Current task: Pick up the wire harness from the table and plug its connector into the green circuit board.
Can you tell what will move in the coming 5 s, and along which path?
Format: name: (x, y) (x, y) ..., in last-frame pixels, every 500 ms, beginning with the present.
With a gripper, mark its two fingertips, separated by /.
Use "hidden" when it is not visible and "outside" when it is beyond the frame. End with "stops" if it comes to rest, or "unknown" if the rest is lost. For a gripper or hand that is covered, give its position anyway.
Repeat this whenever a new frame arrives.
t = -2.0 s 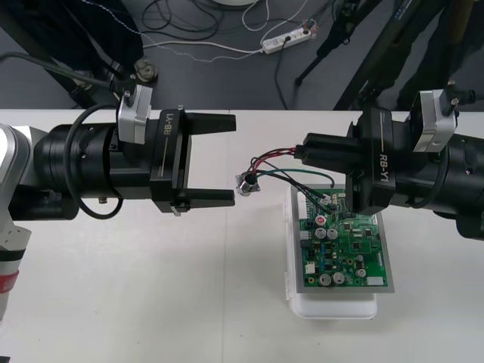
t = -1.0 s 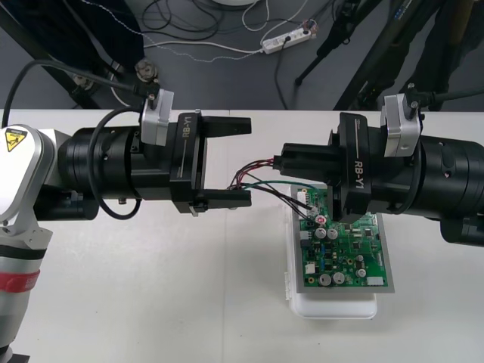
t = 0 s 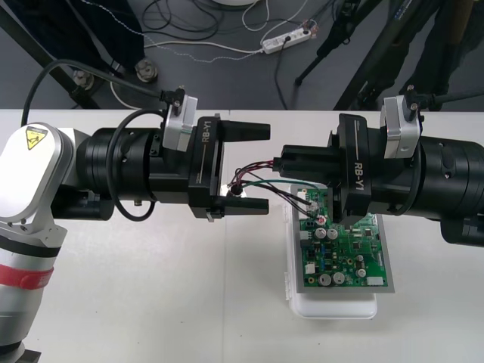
wire harness: (265, 185) (266, 185) (266, 186) (266, 188) (267, 187) (265, 187) (247, 191) (217, 198) (194, 204) (197, 225) (208, 244)
robot's left gripper: (264, 208)/(267, 142) (267, 208)/(270, 142) (268, 183)/(269, 164) (269, 173)/(269, 171) (268, 173)/(269, 170) (268, 172)/(268, 169) (246, 176)/(247, 174) (210, 185)/(211, 183) (186, 194)/(186, 193) (191, 217)/(191, 215) (204, 240)/(204, 238)
robot's right gripper: (280, 161)/(281, 154) (280, 161)/(281, 154) (280, 161)/(281, 154) (281, 160)/(281, 153) (281, 165)/(281, 149) (280, 196)/(282, 124) (282, 202)/(283, 130) (325, 243)/(312, 175) (364, 230)/(355, 172) (396, 224)/(390, 173) (419, 228)/(410, 178)

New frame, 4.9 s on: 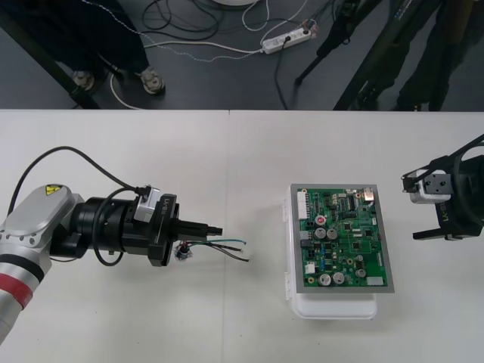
wire harness: (206, 244) (216, 248) (226, 249) (237, 249) (249, 245) (256, 245) (257, 246) stops
robot's left gripper: (203, 238)/(203, 236) (214, 244)/(214, 242) (224, 249)/(225, 248) (239, 246)/(239, 244) (252, 243)/(252, 241) (265, 245)/(265, 243) (274, 247)/(274, 245) (277, 247)/(277, 246) stops
robot's right gripper: (415, 229)/(406, 179) (425, 235)/(416, 187) (406, 251)/(394, 204) (402, 256)/(388, 209) (397, 260)/(389, 212) (400, 260)/(392, 213) (394, 260)/(385, 213) (390, 261)/(382, 213) (386, 261)/(379, 214) stops

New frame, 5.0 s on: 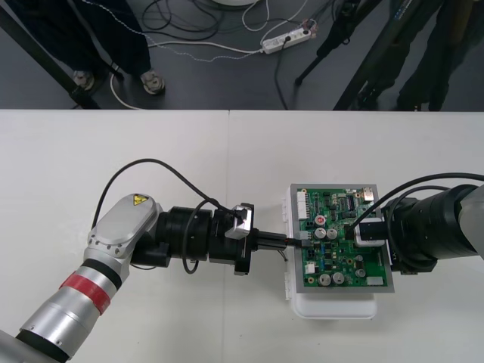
robot's left gripper: (281, 248)/(281, 247) (282, 249)/(282, 247) (285, 249)/(285, 247) (287, 250)/(287, 248) (287, 250)/(287, 248) (289, 264)/(289, 232) (287, 271)/(288, 221) (269, 261)/(270, 213) (212, 251)/(216, 205) (167, 242)/(175, 193) (123, 235)/(135, 183)
robot's right gripper: (386, 261)/(378, 214) (386, 261)/(378, 214) (386, 261)/(378, 214) (386, 261)/(378, 214) (386, 261)/(378, 214) (386, 261)/(378, 214) (389, 258)/(382, 211) (393, 253)/(387, 206) (423, 232)/(419, 184) (423, 218)/(420, 164) (420, 213)/(417, 156)

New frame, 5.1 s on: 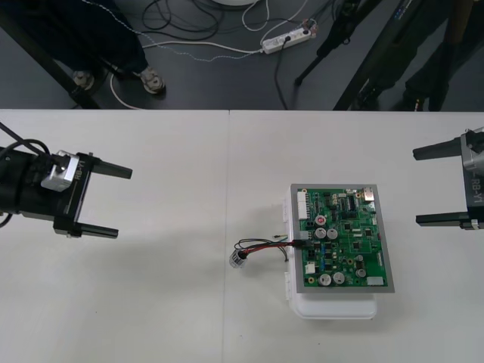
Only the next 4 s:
robot's left gripper: (114, 234)/(128, 181) (97, 230)/(115, 173) (98, 236)/(120, 177) (97, 240)/(119, 182) stops
robot's right gripper: (416, 213)/(413, 156) (409, 223)/(404, 162) (419, 239)/(407, 176) (417, 249)/(402, 187) stops

